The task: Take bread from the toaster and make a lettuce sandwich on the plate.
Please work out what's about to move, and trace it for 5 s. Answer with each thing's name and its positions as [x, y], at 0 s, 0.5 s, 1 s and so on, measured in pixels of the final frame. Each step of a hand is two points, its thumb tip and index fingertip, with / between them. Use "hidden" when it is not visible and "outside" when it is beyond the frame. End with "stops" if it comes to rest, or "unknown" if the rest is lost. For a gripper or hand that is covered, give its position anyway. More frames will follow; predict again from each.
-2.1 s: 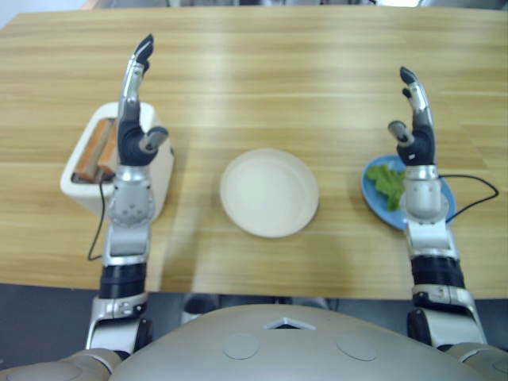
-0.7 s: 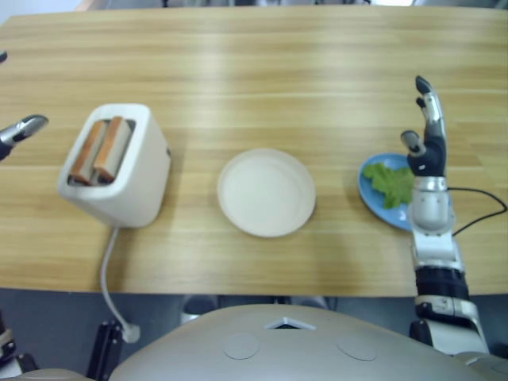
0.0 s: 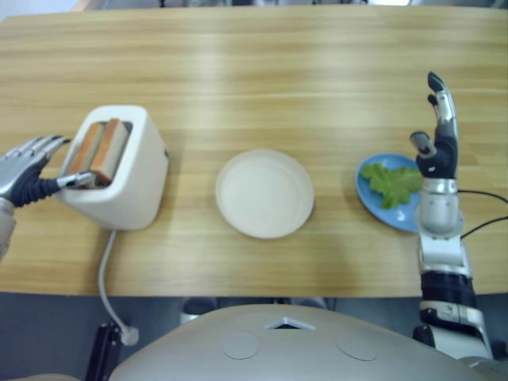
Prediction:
slice of bread: [94, 156] [94, 156] [90, 147] [86, 138] [82, 126] [89, 98] [104, 61] [212, 126] [258, 162] [262, 179] [268, 187]
left robot hand: [94, 177]/[70, 140] [90, 182]/[78, 148] [85, 158]/[70, 131] [79, 135]/[63, 115] [73, 114]/[54, 96] [80, 86]/[61, 64] [96, 54]/[77, 25] [211, 124]/[209, 99] [260, 169]/[265, 146] [266, 196]/[271, 173] [272, 198]/[272, 154]
right robot hand: [414, 137]/[431, 74] [418, 139]/[435, 73] [420, 140]/[439, 74] [423, 141]/[442, 75] [424, 141]/[443, 75] [421, 138]/[441, 72] [418, 133]/[437, 65] [412, 125]/[430, 58] [409, 123]/[425, 56] [406, 125]/[421, 57] [403, 128]/[418, 63]

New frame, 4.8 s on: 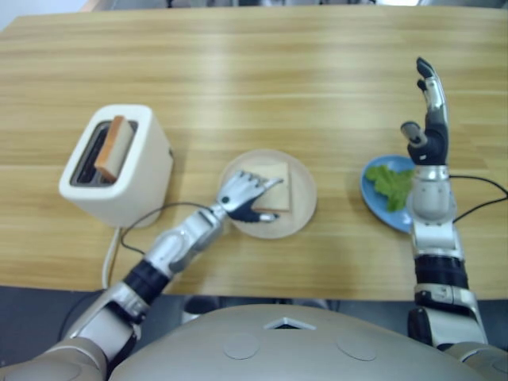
green lettuce leaf: [395, 185] [395, 185] [395, 185] [395, 184] [396, 184] [409, 186] [417, 184] [413, 178] [390, 167] [317, 147] [279, 164]
blue plate: [406, 193] [406, 193] [406, 193] [406, 193] [405, 191] [414, 190] [425, 191] stops
left robot hand: [278, 217]/[283, 180] [263, 171]/[257, 115] [219, 144]/[202, 78] [219, 146]/[202, 83] [219, 149]/[201, 87] [217, 150]/[198, 89] [215, 149]/[197, 88] [219, 150]/[201, 89] [226, 150]/[209, 87] [227, 144]/[212, 82] [227, 140]/[210, 76]
right robot hand: [405, 126]/[419, 59] [401, 130]/[417, 70] [395, 171]/[410, 127] [377, 191]/[382, 150] [378, 198]/[381, 162] [385, 192]/[385, 171] [388, 178]/[382, 169] [388, 169]/[382, 161] [373, 158]/[368, 149] [308, 141]/[306, 125] [271, 160]/[264, 149]

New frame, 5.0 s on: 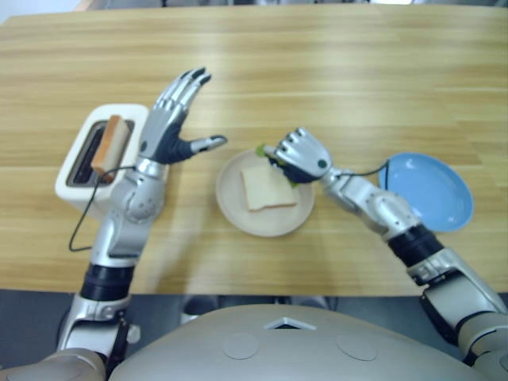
slice of bread: [114, 150] [114, 150] [114, 150] [114, 150] [114, 150] [114, 150] [114, 150] [114, 147] [114, 145] [117, 137] [133, 104]
green lettuce leaf: [279, 164] [273, 171] [268, 176] [265, 179] stops
left robot hand: [227, 140]/[210, 76] [226, 139]/[210, 76] [228, 139]/[212, 77] [229, 140]/[213, 77] [205, 147]/[188, 89] [146, 166]/[125, 119] [99, 179]/[76, 141] [104, 166]/[85, 135] [109, 154]/[94, 130] [115, 138]/[104, 119] [129, 108]/[119, 85]
right robot hand: [271, 160]/[264, 149] [260, 184]/[253, 175] [256, 195]/[243, 166] [254, 205]/[239, 161] [271, 203]/[263, 152] [310, 180]/[317, 120] [341, 162]/[360, 96] [340, 164]/[360, 97] [340, 165]/[360, 99] stops

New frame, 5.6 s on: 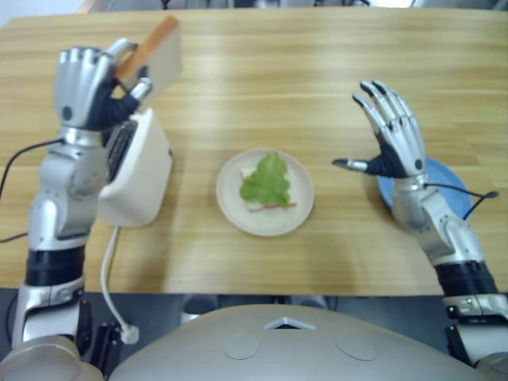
slice of bread: [152, 64] [254, 135] [271, 166] [272, 172] [273, 176] [274, 180] [273, 182] [268, 185] [266, 188] [266, 189] [263, 184]
green lettuce leaf: [266, 180] [266, 180] [266, 180] [274, 178] [278, 177] [281, 178] [281, 178] [280, 179] [282, 182] [283, 183] [279, 177]
left robot hand: [145, 71]/[136, 45] [244, 147]/[246, 126] [255, 183]/[264, 162] [259, 191]/[270, 173] [261, 196]/[274, 182] [262, 200]/[277, 189] [261, 200]/[277, 189] [260, 199]/[278, 150] [218, 188]/[219, 128] [202, 231]/[204, 187] [209, 249]/[211, 230]
right robot hand: [333, 162]/[353, 96] [329, 160]/[349, 94] [321, 164]/[334, 102] [300, 193]/[296, 136] [290, 206]/[279, 156] [287, 207]/[276, 165] [285, 209]/[273, 169] [287, 212]/[274, 172] [297, 212]/[284, 167] [333, 226]/[312, 185] [327, 238]/[315, 211]

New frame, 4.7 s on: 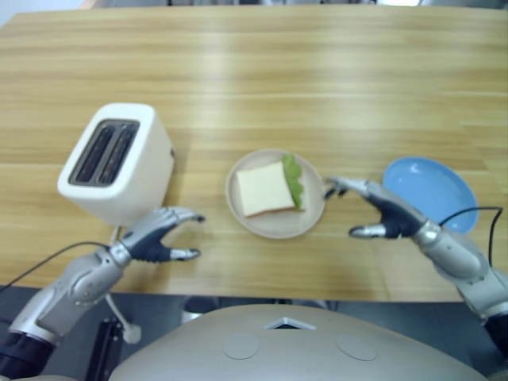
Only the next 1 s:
slice of bread: [275, 189] [268, 178] [260, 164]
slice of bread: [266, 189] [260, 179] [252, 166]
green lettuce leaf: [283, 183] [276, 172] [268, 160]
beige plate: [275, 193] [269, 182] [261, 167]
left robot hand: [199, 253]/[204, 218] [216, 238]/[219, 221] [234, 213]/[237, 199]
right robot hand: [350, 233]/[325, 195] [318, 231]/[307, 208] [294, 216]/[288, 203]

